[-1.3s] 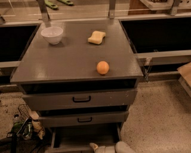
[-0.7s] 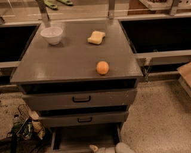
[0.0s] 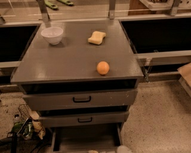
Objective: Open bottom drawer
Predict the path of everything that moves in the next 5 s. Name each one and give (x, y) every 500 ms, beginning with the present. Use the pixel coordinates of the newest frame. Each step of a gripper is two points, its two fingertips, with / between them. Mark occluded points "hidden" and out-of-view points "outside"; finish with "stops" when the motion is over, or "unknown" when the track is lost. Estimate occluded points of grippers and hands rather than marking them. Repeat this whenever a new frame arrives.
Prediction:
robot gripper: (88, 152)/(89, 152) outside outside outside (96, 150)/(96, 152) (94, 146)/(95, 152) (92, 143)/(93, 152) (91, 142)/(91, 152) (90, 144)/(90, 152) (89, 145)/(89, 152) (89, 146)/(89, 152)

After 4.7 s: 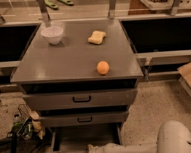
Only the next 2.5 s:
gray metal drawer: (86, 140) (86, 141) (86, 143) (87, 144) stops
robot gripper: (89, 145)/(89, 152) (88, 147)/(89, 152) (88, 150)/(89, 152) (88, 152)/(89, 152) outside outside

